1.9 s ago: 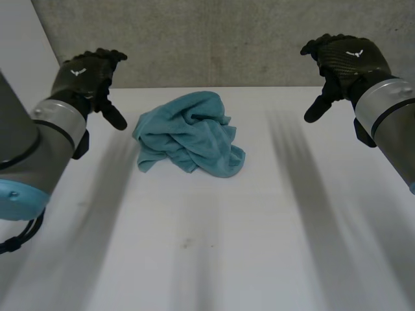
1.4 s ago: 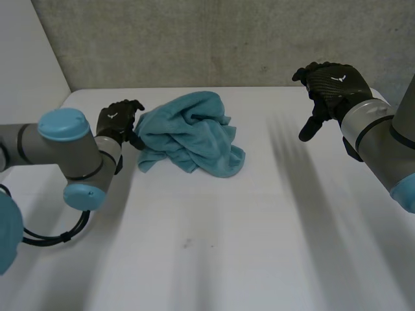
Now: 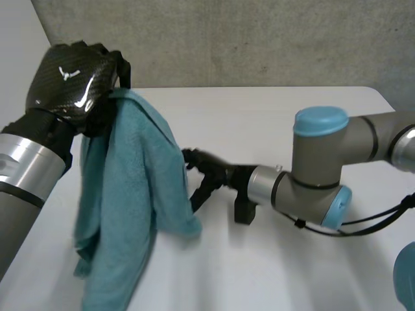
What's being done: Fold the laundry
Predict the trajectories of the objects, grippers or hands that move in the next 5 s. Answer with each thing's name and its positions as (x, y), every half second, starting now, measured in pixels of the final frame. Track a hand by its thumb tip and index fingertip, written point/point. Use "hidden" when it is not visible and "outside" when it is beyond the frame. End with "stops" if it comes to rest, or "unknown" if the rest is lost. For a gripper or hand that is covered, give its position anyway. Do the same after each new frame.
teal towel: (131, 198) (130, 201) (130, 203) (182, 100) (207, 138) (213, 159) (217, 160) (220, 158) (224, 157) (224, 122) (224, 155)
left robot hand: (113, 106)/(126, 89) (110, 112)/(121, 97) (107, 119)/(116, 104) (91, 30)/(102, 21) (126, 131)/(134, 120) (129, 183)/(135, 156) (121, 176)/(126, 151) (113, 162)/(117, 144) (104, 148)/(108, 136) (65, 103)/(72, 90) (93, 123)/(101, 110)
right robot hand: (191, 209)/(180, 155) (188, 228)/(182, 179) (185, 247)/(183, 203) (296, 53)/(290, 41) (302, 125)/(294, 115) (297, 157)/(291, 146) (308, 165)/(304, 154) (321, 175)/(319, 162) (333, 184)/(335, 171) (395, 92)/(390, 74) (362, 108)/(351, 93)

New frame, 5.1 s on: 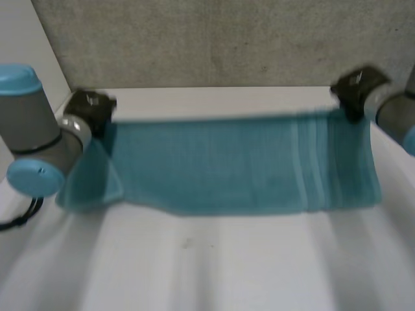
teal towel: (224, 165) (195, 58) (213, 153) (224, 153) (225, 167) (226, 181) (232, 179) (231, 175) (230, 174) (230, 174) (290, 184)
left robot hand: (103, 130)/(110, 119) (68, 64)/(75, 47) (105, 191)/(114, 165) (99, 195)/(108, 161) (78, 189)/(88, 163) (57, 183)/(67, 166) (72, 163)/(81, 147) (92, 143)/(105, 101) (88, 155)/(102, 100) (87, 162)/(101, 104) (81, 162)/(94, 103)
right robot hand: (350, 118)/(338, 104) (368, 57)/(364, 40) (365, 145)/(361, 132) (398, 133)/(396, 119) (405, 156)/(402, 142) (412, 179)/(409, 165) (389, 167)/(377, 148) (370, 153)/(359, 113) (386, 188)/(372, 147) (387, 193)/(381, 175) outside

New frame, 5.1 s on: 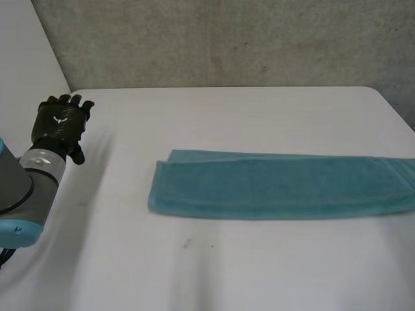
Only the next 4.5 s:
teal towel: (305, 186) (263, 181) (246, 184) (246, 184) (246, 184) (239, 183) (238, 184) (239, 185) (227, 186) (216, 187)
left robot hand: (79, 161)/(92, 103) (79, 159)/(93, 100) (107, 152)/(123, 92) (184, 193)/(204, 159) (189, 198)/(204, 174) (166, 199)/(181, 168) (150, 204)/(167, 166) (150, 194)/(165, 149) (167, 199)/(180, 149) (185, 203)/(195, 150)
right robot hand: outside (261, 130)/(246, 109) (209, 170)/(184, 117) (294, 196)/(279, 143) (313, 213)/(299, 161) (313, 213)/(302, 166) (319, 203)/(309, 170) (319, 187)/(307, 162) (284, 194)/(272, 161) (249, 201)/(238, 160)

